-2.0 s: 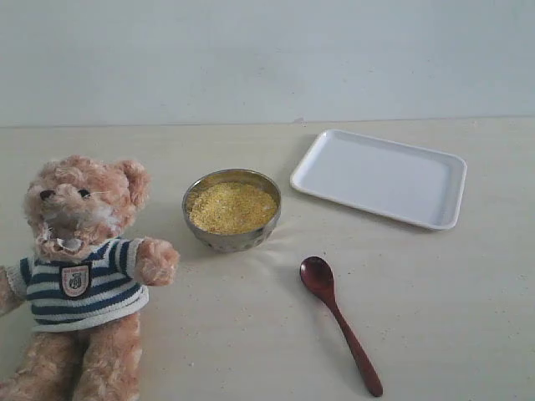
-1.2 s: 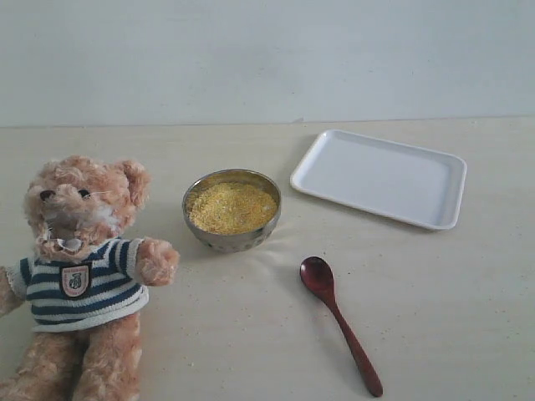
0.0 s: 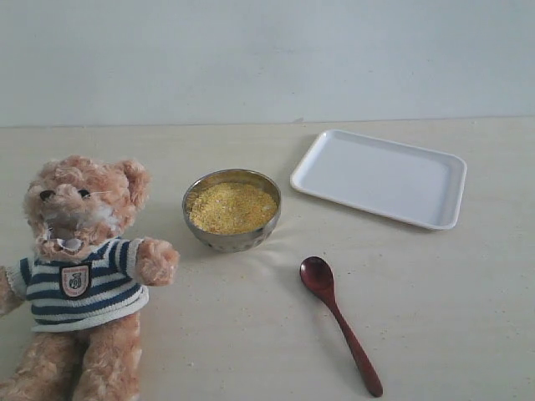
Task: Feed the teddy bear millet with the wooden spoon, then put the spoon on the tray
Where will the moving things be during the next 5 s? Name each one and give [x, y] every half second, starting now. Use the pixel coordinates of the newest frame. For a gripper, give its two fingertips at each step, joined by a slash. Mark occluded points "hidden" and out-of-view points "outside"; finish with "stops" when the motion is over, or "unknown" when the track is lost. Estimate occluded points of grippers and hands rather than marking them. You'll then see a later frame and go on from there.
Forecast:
teddy bear in striped shirt: [84, 282] [84, 282] [84, 282] [84, 282] [84, 282] [84, 282] [89, 282] [98, 279] [100, 280] [107, 281] [109, 281]
robot's left gripper: outside outside/[12, 176] outside/[16, 239] outside/[27, 282] outside/[32, 279] outside/[55, 290] [30, 307]/[81, 279] [61, 310]/[103, 281] [64, 290]/[103, 263] [79, 289]/[118, 266] [107, 277]/[118, 266]

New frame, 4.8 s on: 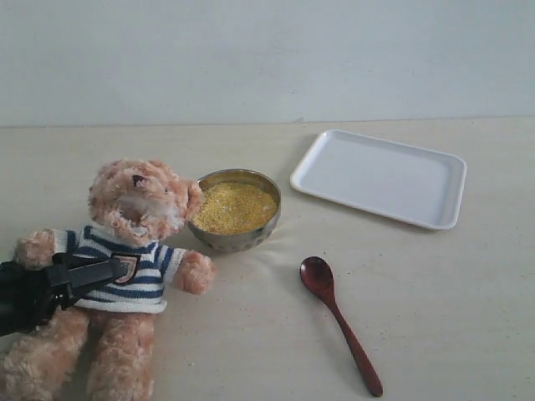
teddy bear in striped shirt: [112, 282] [104, 281] [97, 280] [90, 293] [87, 309] stops
robot's left gripper: [94, 285]/[122, 267] [100, 268]/[108, 259] [73, 288]/[80, 275] [65, 321]/[76, 305] [55, 339]/[69, 324] stops
robot's right gripper: outside outside outside outside outside outside outside outside outside [494, 295]/outside [427, 378]/[472, 353]

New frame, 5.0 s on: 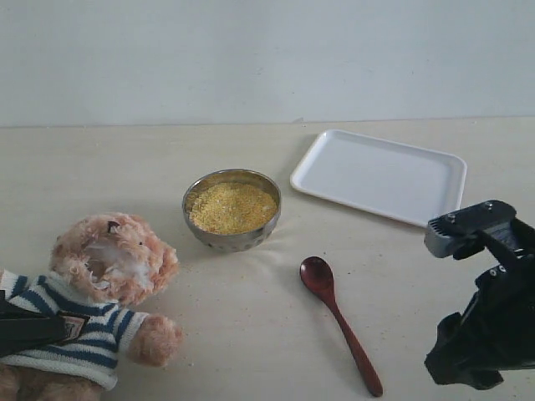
dark red wooden spoon: [339, 317] [339, 317] [339, 317] [339, 317] [339, 320] [364, 320] [361, 197] hidden hidden hidden hidden
robot's right gripper: [427, 378]/[472, 353] [378, 330]/[421, 299] [337, 360]/[382, 331] [336, 378]/[381, 352] [352, 373]/[365, 365] [393, 368]/[405, 355] [391, 224]/[398, 207] [339, 163]/[336, 147] [323, 165]/[318, 151] [316, 175]/[311, 162] [314, 188]/[310, 175]

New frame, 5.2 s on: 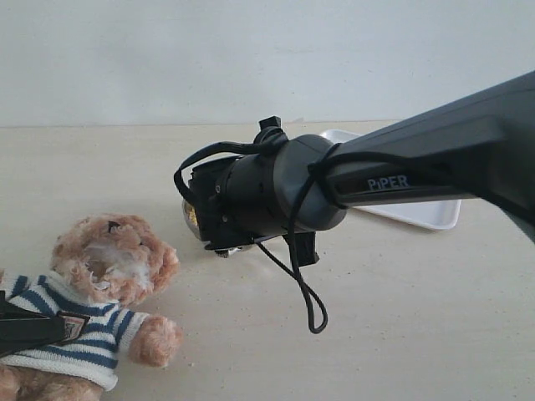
dark red wooden spoon: hidden hidden [257, 185] [269, 187] [276, 176] [278, 197] [273, 204] [266, 204] [256, 192] [245, 180] [222, 179]
robot's right gripper: [310, 197]/[306, 184] [311, 211]/[308, 197] [297, 202]/[298, 189] [308, 205]/[309, 192] [312, 188]/[311, 175] [324, 214]/[323, 201] [310, 225]/[311, 212] [310, 230]/[311, 217] [294, 206]/[296, 192] [284, 196]/[286, 182] [261, 211]/[266, 198]

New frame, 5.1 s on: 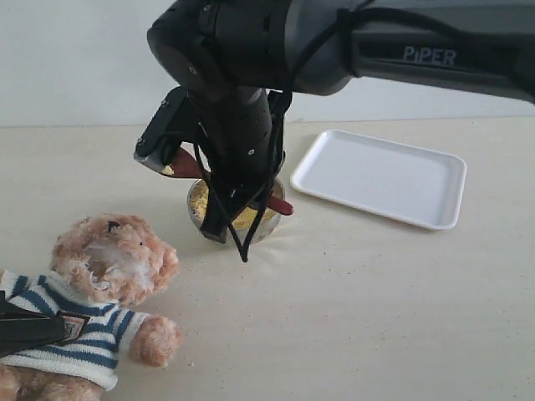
dark red wooden spoon: [217, 180] [249, 216] [220, 258] [203, 277] [177, 263] [159, 251] [155, 242] [152, 237] [148, 233] [142, 227] [144, 232]
robot's right gripper: [255, 211]/[261, 198] [288, 251]/[294, 237] [268, 291]/[273, 274] [258, 321]/[261, 302] [210, 278]/[215, 261] [206, 281]/[207, 263] [212, 259]/[212, 243] [197, 246]/[196, 229] [224, 253]/[222, 237] [202, 234]/[200, 218] [214, 248]/[212, 232]

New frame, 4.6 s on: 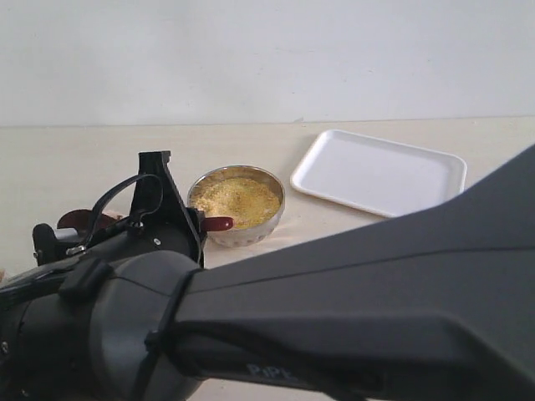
dark red wooden spoon: [140, 226] [145, 233] [146, 232] [180, 178] [274, 152] [273, 162] hidden hidden hidden hidden hidden
robot's right gripper: [201, 235]/[199, 219] [218, 253]/[216, 237] [208, 243]/[205, 227] [242, 164]/[240, 148] [313, 159]/[315, 144] [317, 178]/[315, 165] [316, 153]/[313, 141] [312, 177]/[309, 165] [301, 193]/[298, 180] [301, 198]/[298, 186] [301, 207]/[299, 194]

